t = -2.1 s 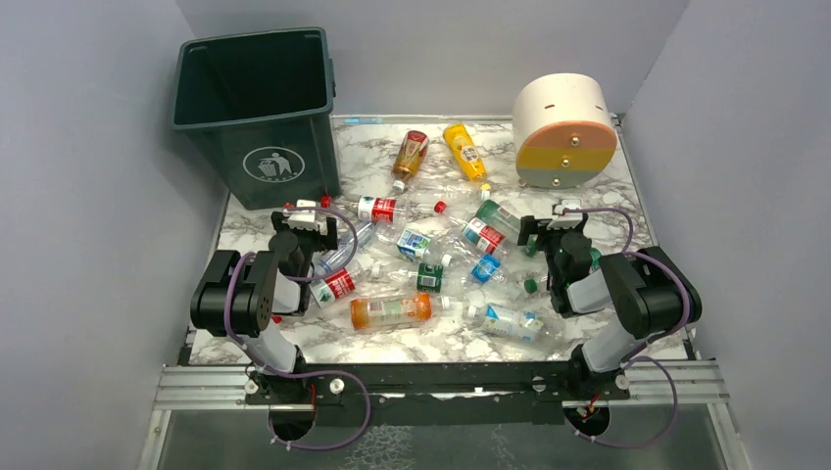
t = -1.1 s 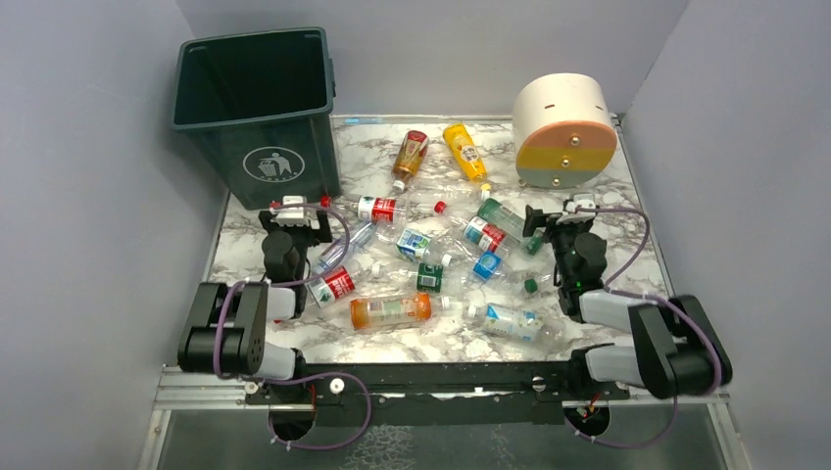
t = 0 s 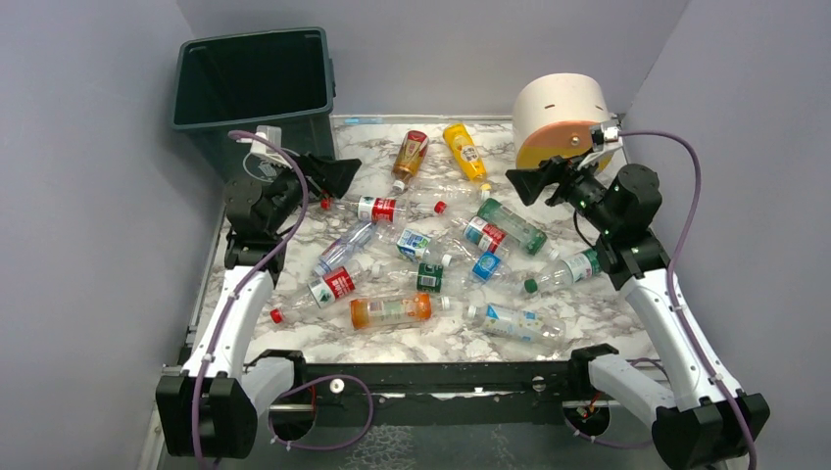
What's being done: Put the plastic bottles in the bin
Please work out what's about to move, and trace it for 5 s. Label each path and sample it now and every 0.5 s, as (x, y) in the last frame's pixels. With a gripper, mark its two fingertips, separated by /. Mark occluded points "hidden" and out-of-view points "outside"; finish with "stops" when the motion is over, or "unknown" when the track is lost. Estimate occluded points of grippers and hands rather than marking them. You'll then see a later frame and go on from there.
left gripper: (306, 156)/(361, 161) (339, 162)/(396, 190) (410, 177)/(435, 213) (408, 174)/(427, 212) (406, 171)/(418, 210) (426, 192)/(438, 236) (430, 208)/(441, 244) (433, 219)/(419, 251) (432, 224)/(407, 254) (431, 227)/(401, 256) (430, 222)/(400, 251)
right gripper: (506, 171)/(560, 158) (503, 182)/(552, 160) (508, 186)/(551, 156) (501, 194)/(543, 162) (495, 202)/(536, 169) (495, 203)/(536, 170) (495, 204)/(536, 171) (493, 208)/(535, 173) (491, 212)/(534, 178) stops

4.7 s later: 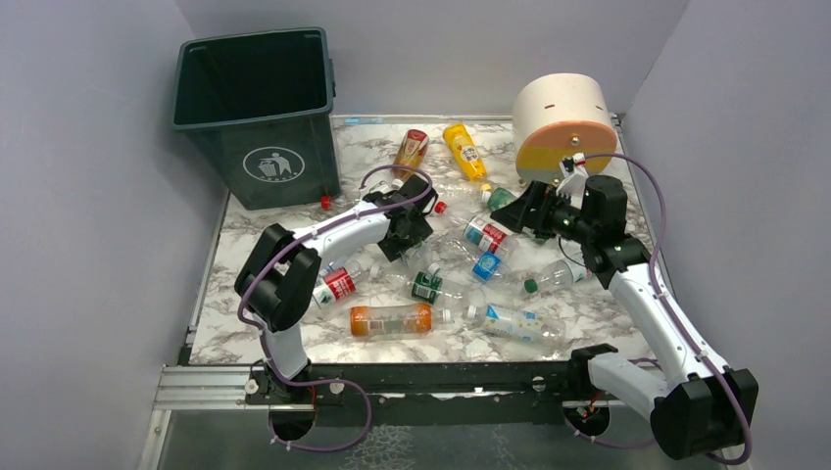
clear bottle with blue-green-white label: (412, 248) (412, 239) (416, 207) (409, 165) (379, 128) (429, 169) (498, 234) (520, 256) (535, 270) stops
clear bottle with green cap: (569, 271) (569, 271) (569, 271) (569, 271) (569, 271) (569, 271) (580, 277) (602, 288) (626, 297) hidden hidden
amber tea bottle with red label: (410, 157) (410, 156) hidden hidden (409, 156) (401, 140) (393, 126) stops
bottle with long green label: (518, 216) (518, 216) (518, 216) (518, 216) (518, 216) (520, 214) (525, 210) (530, 205) stops
unlabelled clear bottle with white cap: (451, 195) (451, 195) (451, 195) (451, 195) (451, 195) (449, 187) (447, 179) stops
left gripper: (430, 227)/(400, 256) (431, 218)/(400, 247) (433, 188)/(403, 218) (404, 130)/(391, 162) (325, 47)/(354, 87) (270, 26)/(316, 64) (304, 72)/(340, 109) (400, 131)/(419, 172) (479, 187)/(482, 231) (517, 208)/(514, 252) (555, 229)/(546, 272)
right gripper: (490, 216)/(534, 182) (490, 216)/(534, 182) (489, 216)/(534, 182) (488, 216)/(533, 182) (487, 217)/(533, 183) (486, 220)/(531, 185) (492, 222)/(532, 187) (505, 223)/(537, 187) (523, 201)/(557, 168) (538, 189)/(574, 156) (554, 178)/(592, 144)

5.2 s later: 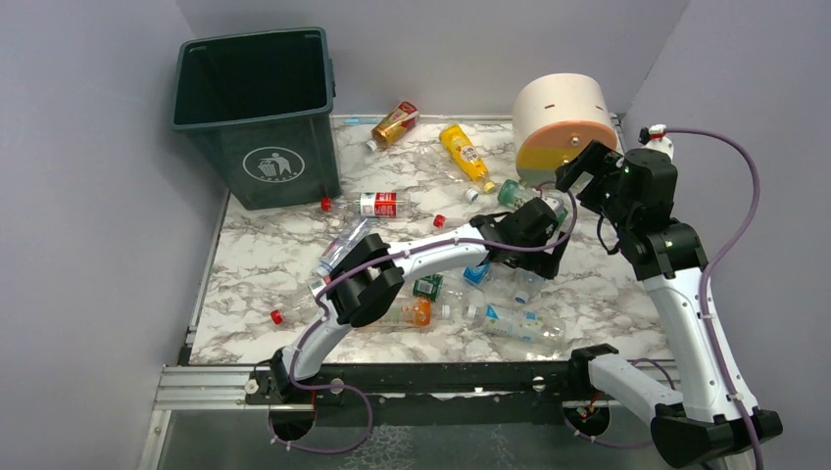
clear bottle with blue-green-white label: (532, 271) (532, 271) (531, 270) (526, 264) (516, 249) (491, 208) (461, 162) (345, 46) (306, 72) (274, 93) hidden
left gripper: (564, 234)/(553, 277) (566, 235)/(554, 277) (560, 244)/(545, 283) (554, 245)/(538, 279) (543, 233)/(530, 268) (514, 188)/(506, 229) (478, 139)/(477, 186) (352, 29)/(371, 86) (300, 29)/(320, 83) (268, 34)/(291, 84) (321, 62)/(352, 103)
right gripper: (556, 174)/(595, 142) (551, 179)/(587, 145) (545, 180)/(583, 147) (541, 180)/(581, 146) (539, 177)/(581, 144) (538, 166)/(592, 135) (537, 157)/(601, 128) (521, 174)/(583, 143) (515, 177)/(575, 144) (514, 183)/(567, 148) (531, 202)/(558, 159)

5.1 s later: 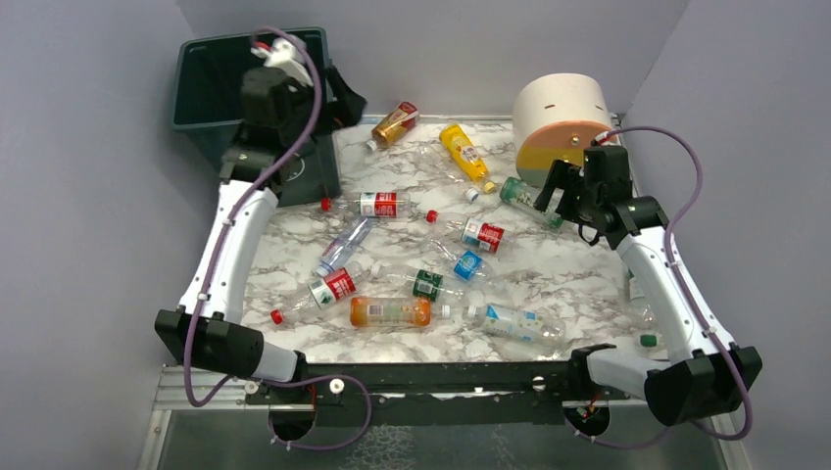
clear bottle with green cap: (643, 300) (645, 300) (646, 299) (643, 297) (631, 291) (600, 273) (569, 250) (497, 233) (449, 220) (434, 213) (428, 211)
left gripper: (332, 67)/(365, 106) (383, 138)/(410, 178) (380, 141)/(411, 179) (383, 144)/(413, 183) (383, 147)/(413, 186) (383, 149)/(412, 188) (382, 159)/(411, 199) (397, 201)/(425, 239) (405, 217)/(435, 253) (412, 213)/(445, 244) (416, 214)/(450, 242)
right gripper: (535, 206)/(556, 161) (558, 223)/(571, 177) (591, 239)/(601, 197) (607, 253)/(627, 229) (606, 264)/(635, 269) (584, 252)/(618, 253) (557, 225)/(587, 187) (484, 219)/(515, 179) (436, 210)/(473, 170) (424, 207)/(467, 166) (419, 209)/(465, 169)

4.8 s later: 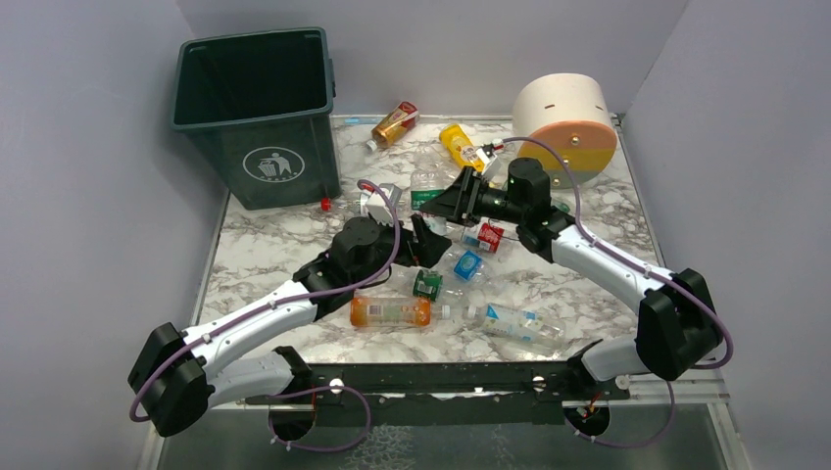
clear bottle with green cap: (428, 210) (428, 211) (423, 209) (408, 172) (348, 90) (248, 33) hidden hidden hidden hidden hidden
left gripper: (417, 214)/(452, 243) (415, 214)/(447, 240) (411, 211)/(441, 235) (400, 171)/(428, 194) (339, 82)/(369, 104) (242, 18)/(274, 44) (243, 31)/(278, 65) (277, 107)/(321, 138) (294, 174)/(345, 204) (301, 195)/(350, 227) (304, 199)/(352, 232)
right gripper: (419, 209)/(465, 169) (419, 210)/(465, 169) (421, 211)/(466, 169) (431, 203)/(480, 163) (444, 211)/(493, 174) (450, 229)/(496, 193) (449, 233)/(486, 193) (428, 271)/(444, 228) (400, 296)/(421, 307) (384, 306)/(415, 328) (381, 313)/(415, 332)

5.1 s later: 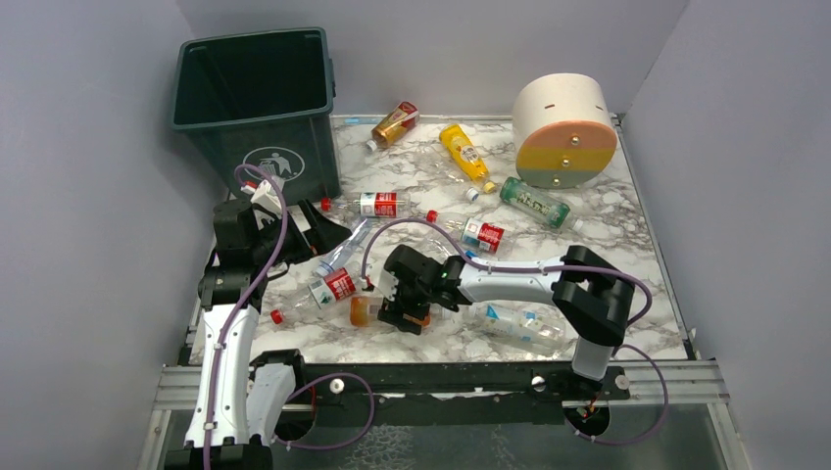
orange drink bottle: (395, 312) (391, 304) (382, 283) (397, 251) (412, 220) (413, 219) (415, 218) (414, 229) (415, 230) (398, 179) (370, 122)
left gripper: (304, 200)/(352, 232) (304, 200)/(352, 232) (303, 196)/(352, 227) (323, 196)/(372, 230) (343, 196)/(392, 232) (352, 196)/(403, 227) (362, 196)/(415, 221) (358, 193)/(413, 212) (363, 188)/(417, 207) (350, 134)/(401, 155) (319, 75)/(369, 97)
right gripper: (380, 314)/(415, 332) (378, 304)/(414, 322) (375, 284)/(409, 309) (391, 264)/(422, 253) (408, 243)/(435, 196) (408, 243)/(436, 196) (409, 243)/(438, 196) (406, 253)/(434, 206) (405, 259)/(433, 211) (428, 248)/(460, 238) (449, 238)/(484, 260)

